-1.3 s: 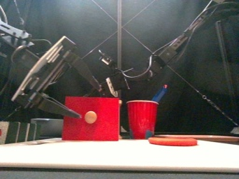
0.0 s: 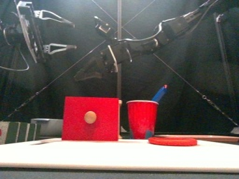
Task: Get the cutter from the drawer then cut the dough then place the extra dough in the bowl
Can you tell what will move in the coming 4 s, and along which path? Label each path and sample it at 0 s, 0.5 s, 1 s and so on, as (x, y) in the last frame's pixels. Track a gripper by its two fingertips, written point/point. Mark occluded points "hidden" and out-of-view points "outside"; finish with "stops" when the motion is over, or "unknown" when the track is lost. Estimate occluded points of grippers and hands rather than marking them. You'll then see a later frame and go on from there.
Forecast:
round metal dough cutter: hidden hidden hidden hidden hidden hidden (98, 83) (131, 94) (171, 107)
left gripper: (74, 26)/(76, 47) (72, 25)/(74, 41) (71, 26)/(74, 42) (72, 30)/(73, 45) (71, 32)/(73, 47) (71, 35)/(72, 50) (71, 39)/(71, 53) (72, 41)/(72, 55) (73, 43)/(73, 56)
right gripper: (76, 80)/(75, 78) (94, 91)/(92, 89) (95, 94)/(93, 92) (99, 104)/(95, 101) (98, 109)/(96, 107) (99, 102)/(97, 100) (102, 77)/(100, 75) (134, 83)/(131, 82) (172, 96)/(169, 94)

